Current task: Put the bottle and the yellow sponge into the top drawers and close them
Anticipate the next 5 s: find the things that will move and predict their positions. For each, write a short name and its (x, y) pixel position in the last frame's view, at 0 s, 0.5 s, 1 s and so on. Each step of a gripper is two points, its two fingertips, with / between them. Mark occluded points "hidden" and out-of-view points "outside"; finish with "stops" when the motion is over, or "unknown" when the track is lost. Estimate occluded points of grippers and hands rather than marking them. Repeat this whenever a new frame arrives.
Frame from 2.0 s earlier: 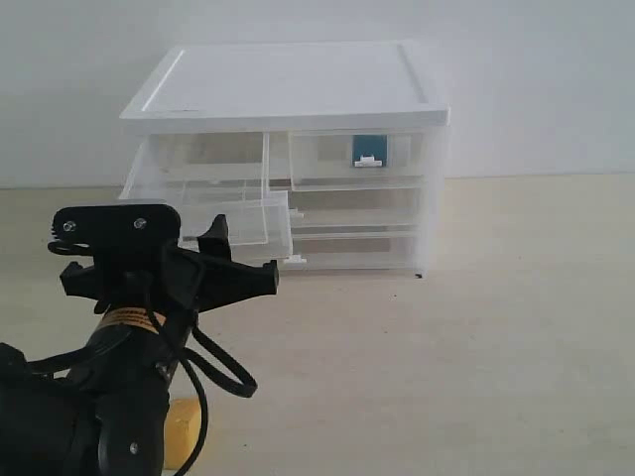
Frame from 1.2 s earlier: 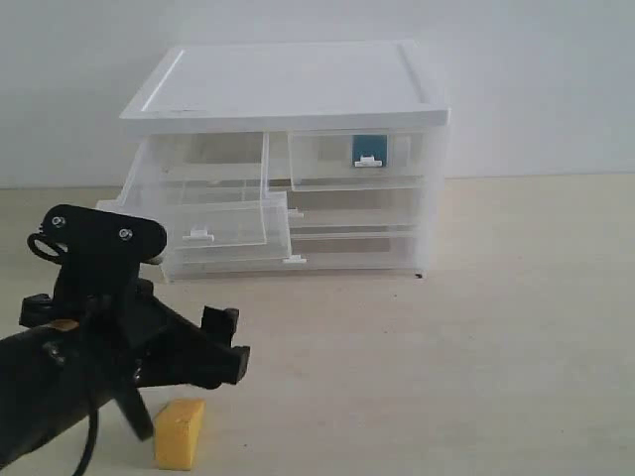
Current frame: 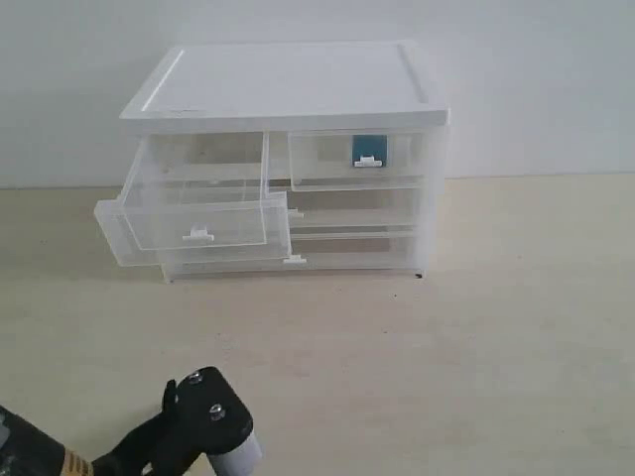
yellow sponge: hidden (180, 434) (180, 434) (180, 434) (180, 434) (200, 422) (231, 351) (203, 167) (181, 158) (191, 166) (201, 183)
robot's left gripper: outside (110, 457)/outside (131, 408)/(215, 436) (153, 407)/(232, 432) (154, 424)/(207, 440) (177, 409)/(209, 433) (235, 308)/(253, 354) (174, 130)/(196, 167) (175, 136)/(184, 170) (192, 154)/(195, 184) (197, 143)/(203, 184)

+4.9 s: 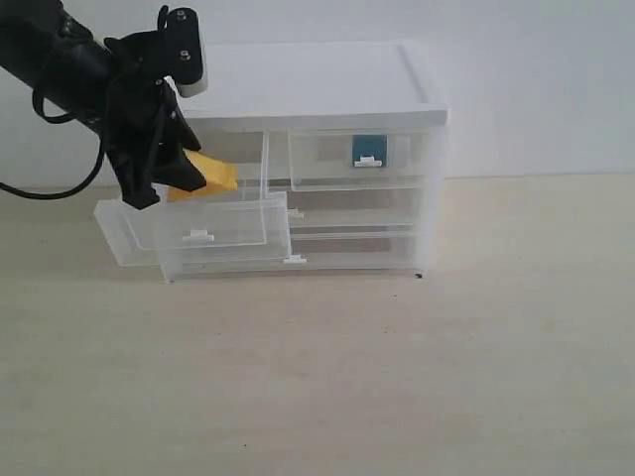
yellow sponge: (199, 177) (205, 202) (205, 202) (205, 202) (207, 193) (209, 182) (210, 170) (211, 160) (211, 154) stops
small clear plastic drawer: (196, 202) (195, 203) (195, 203) (195, 203) (198, 194) (203, 184) (207, 174) (212, 165) (216, 159) stops
robot's left gripper: (197, 151)/(201, 186) (189, 117)/(200, 159) (125, 177)/(127, 179) (148, 261)/(151, 263) (181, 232)/(184, 234) (191, 158)/(194, 159) (187, 143)/(191, 144) (198, 180)/(201, 181) (190, 158)/(194, 159) (192, 142)/(195, 143) (129, 129)/(133, 130)

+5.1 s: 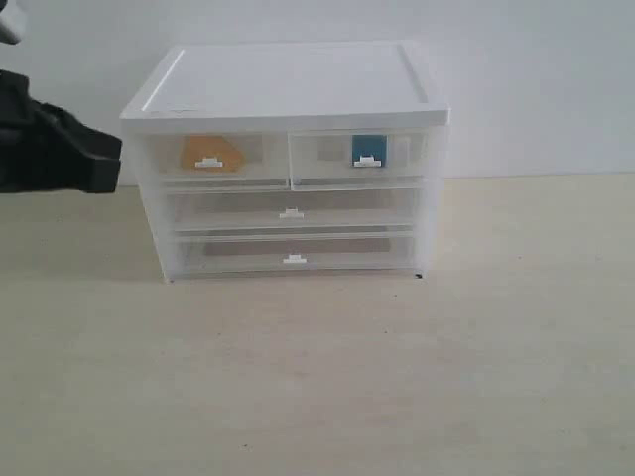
robot's left gripper: (111, 142)/(115, 144) outside outside outside outside outside stops

